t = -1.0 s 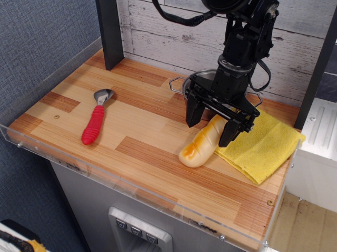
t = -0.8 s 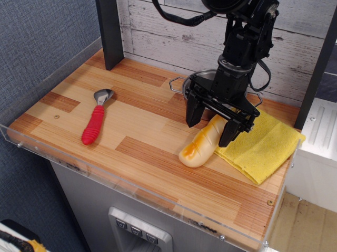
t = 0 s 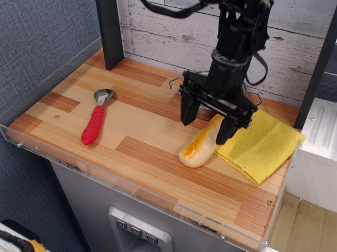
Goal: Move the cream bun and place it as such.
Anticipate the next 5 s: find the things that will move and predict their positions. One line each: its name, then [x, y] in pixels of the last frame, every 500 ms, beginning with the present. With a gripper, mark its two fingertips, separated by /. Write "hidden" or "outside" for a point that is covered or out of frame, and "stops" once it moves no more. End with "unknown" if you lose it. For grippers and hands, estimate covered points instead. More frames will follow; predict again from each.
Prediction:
cream bun: [206, 139] [206, 139] [207, 139] [206, 137] [206, 129] [218, 105] [218, 108] [174, 109] [151, 103] [156, 114] [158, 127]
steel pot: [215, 94] [215, 94] [215, 94] [214, 94] [211, 93] [208, 93] stops
yellow cloth: [259, 144] [258, 143] [258, 143] [257, 141] [255, 140] [252, 138] stops
black robot gripper: [186, 124]/[220, 143] [185, 127]/[219, 147] [187, 133]/[219, 152] [192, 135]/[218, 150] [195, 127]/[220, 141] [204, 103]/[231, 117] [203, 108]/[232, 121] [159, 111]/[188, 118] [137, 107]/[167, 112] [141, 117]/[170, 123] [144, 127]/[173, 133]

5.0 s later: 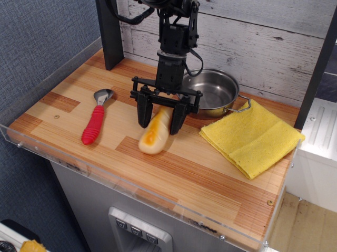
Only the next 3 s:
black robot gripper: [144, 127]/[173, 133] [144, 122]/[180, 131] [158, 95]/[197, 107] [189, 100]/[231, 113] [219, 114]/[259, 129] [218, 116]/[258, 131] [214, 112]/[255, 127]

